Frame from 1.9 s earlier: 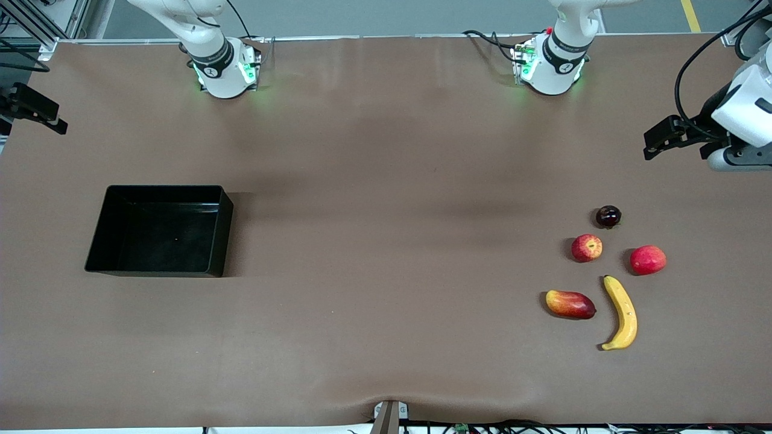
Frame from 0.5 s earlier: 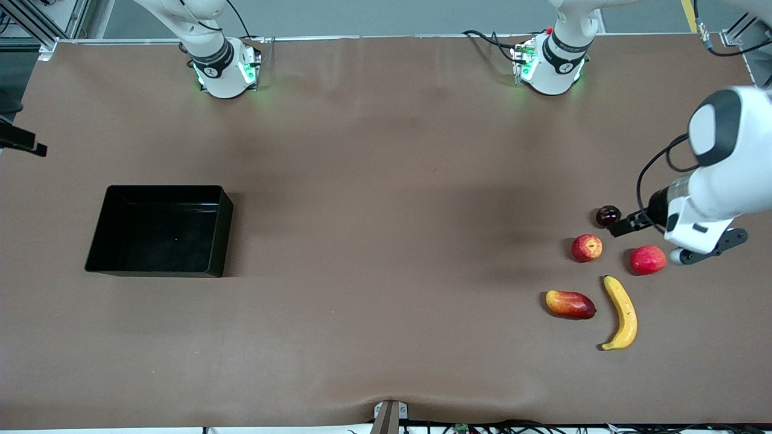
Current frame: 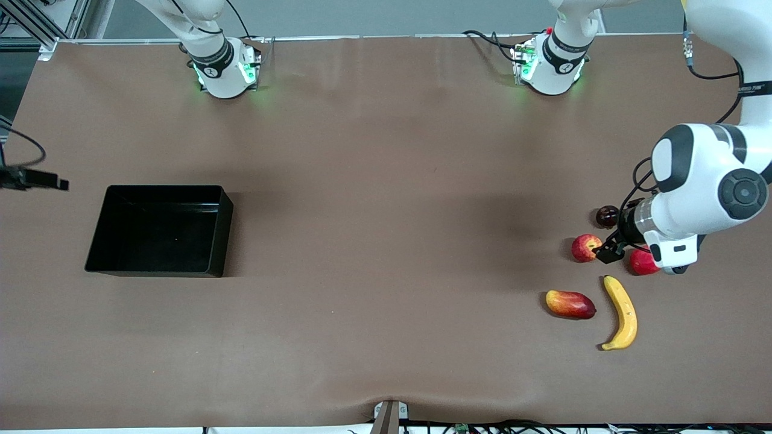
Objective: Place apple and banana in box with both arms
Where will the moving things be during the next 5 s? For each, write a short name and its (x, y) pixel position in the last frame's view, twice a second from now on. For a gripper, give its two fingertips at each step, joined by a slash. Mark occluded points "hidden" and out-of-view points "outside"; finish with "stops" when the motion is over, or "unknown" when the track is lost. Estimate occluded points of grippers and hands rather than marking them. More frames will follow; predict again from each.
black box: (159, 230) (159, 230) (159, 230) (173, 225) (186, 219) (208, 215) (291, 223) (363, 233) (408, 236) (417, 235) (417, 235)
red-yellow apple: (586, 247) (586, 247) (586, 247) (586, 250) (586, 253) (588, 256) (599, 257) (577, 255) (539, 249) hidden hidden
robot's left gripper: (596, 252)/(613, 223) (593, 258)/(606, 228) (599, 263)/(610, 234) (586, 264)/(598, 236) (583, 261)/(592, 241) (584, 270)/(594, 250) (595, 270)/(609, 250) (570, 268)/(587, 249) (540, 263)/(561, 248) (466, 235)/(490, 226) (440, 223)/(463, 217)
robot's right gripper: (27, 186)/(66, 186) (50, 222)/(84, 222) (84, 228)/(111, 227) (108, 224)/(112, 223) (110, 219)/(112, 219) (139, 218)/(141, 218) (226, 218)/(228, 218) (305, 222)/(307, 222) (353, 223)/(355, 223) (351, 229)/(374, 232) (275, 239)/(312, 247)

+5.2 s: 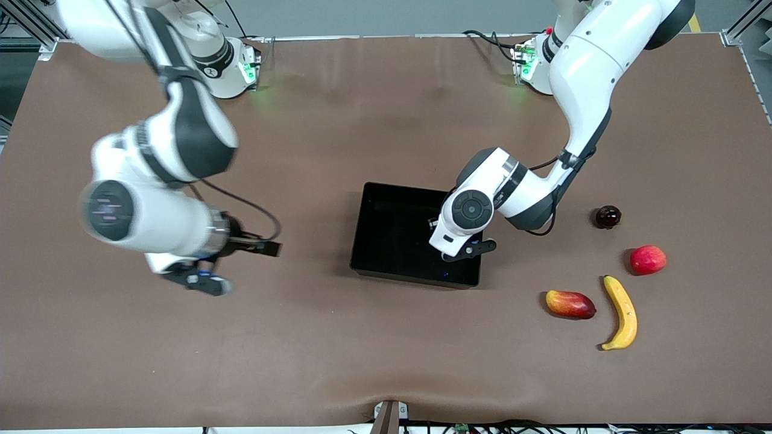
yellow banana: (622, 313) (622, 313) (622, 313) (622, 313) (622, 313) (622, 313) (622, 313) (624, 313) (626, 313) (625, 304) (527, 276)
robot's left gripper: (441, 223)/(463, 216) (439, 225)/(460, 219) (444, 240)/(477, 231) (546, 267)/(585, 258) (630, 298)/(669, 298) (635, 313)/(672, 314) (634, 316)/(667, 316) (616, 311)/(642, 312) (622, 313)/(635, 314) (621, 306)/(636, 307) (525, 274)/(539, 273)
robot's right gripper: (238, 238)/(275, 249) (109, 222)/(151, 230) (35, 169)/(83, 172) (44, 128)/(94, 130) (33, 135)/(86, 135) stops

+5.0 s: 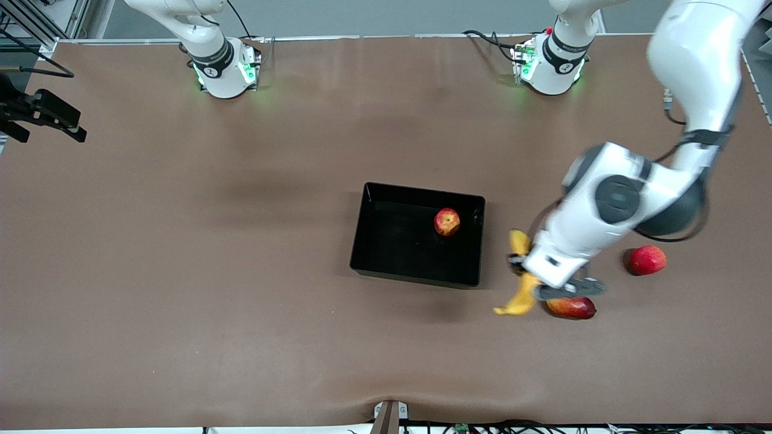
yellow banana: (522, 275) (432, 242) (403, 229) (401, 240) stops
robot's left gripper: (520, 273)/(534, 272) (429, 239)/(442, 237) (403, 225)/(415, 222) (399, 235)/(411, 233) (398, 251)/(429, 243) (502, 280)/(537, 260) (590, 248)/(631, 225) (644, 217)/(694, 202) (679, 172)/(733, 164) (669, 164)/(721, 158) (664, 156)/(715, 152)

